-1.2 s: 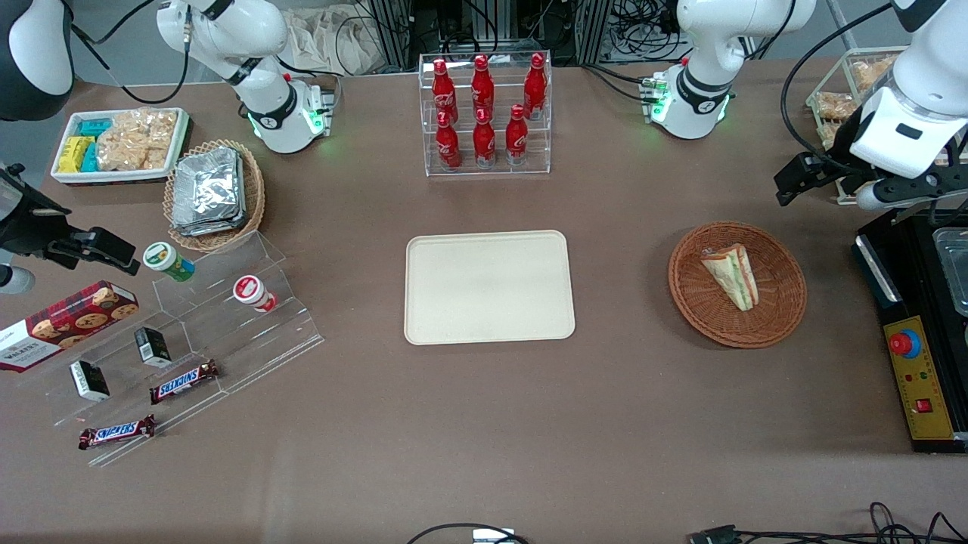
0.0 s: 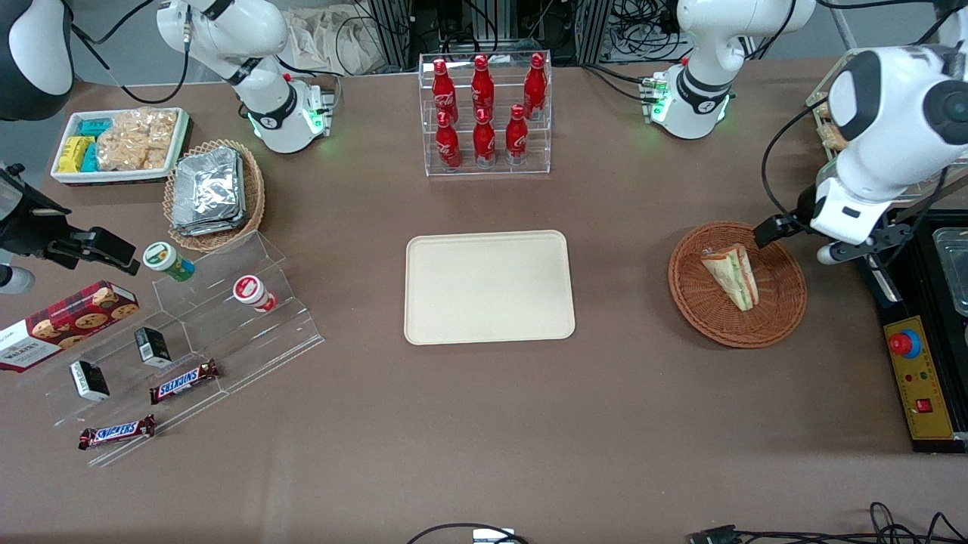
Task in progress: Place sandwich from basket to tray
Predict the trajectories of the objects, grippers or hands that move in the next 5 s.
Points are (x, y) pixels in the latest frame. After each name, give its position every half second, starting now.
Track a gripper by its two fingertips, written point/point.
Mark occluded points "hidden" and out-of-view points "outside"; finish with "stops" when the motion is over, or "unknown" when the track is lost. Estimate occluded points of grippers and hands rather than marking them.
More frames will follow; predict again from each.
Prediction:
triangular sandwich: (732, 277) (732, 277) (732, 277) (732, 277) (732, 279) (744, 272) (717, 260) (690, 247) (659, 245) (621, 264) (583, 282)
gripper: (759, 244)/(804, 230) (729, 270)/(767, 256) (713, 279)/(748, 266) (719, 278)/(739, 270) (724, 277)/(735, 272) (739, 268)/(748, 265) (792, 229)/(804, 225) (758, 217)/(772, 214) (623, 206)/(637, 205) (581, 214)/(594, 214) (564, 262)/(576, 263)

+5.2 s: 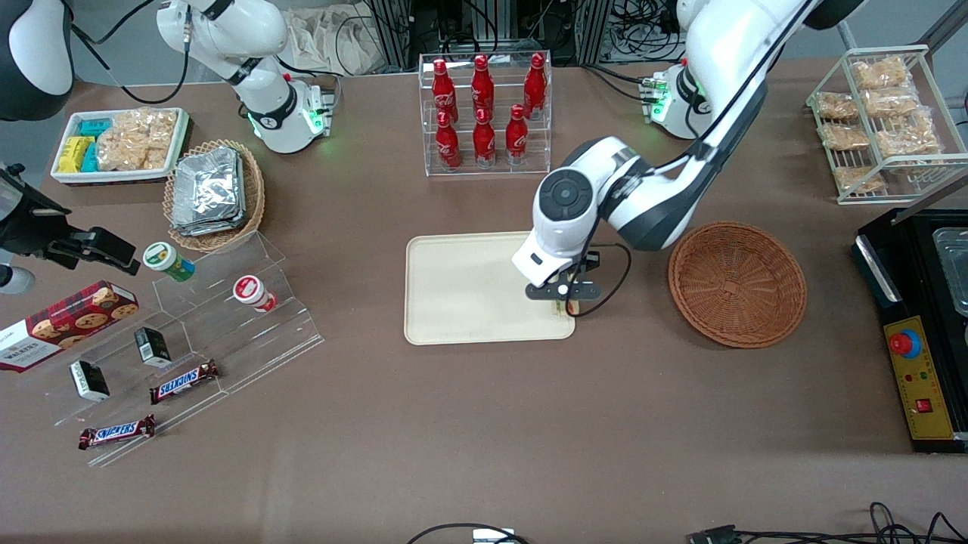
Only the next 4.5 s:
triangular sandwich: (570, 289) (554, 291) (547, 290) stops
gripper: (556, 273)/(567, 273) (542, 281)/(551, 281) (539, 283)/(550, 283) (536, 282)/(551, 282) (524, 281)/(564, 280) (524, 283)/(564, 282) (556, 277)/(604, 270) (660, 248)/(716, 237) (768, 237)/(827, 225) (792, 236)/(850, 227)

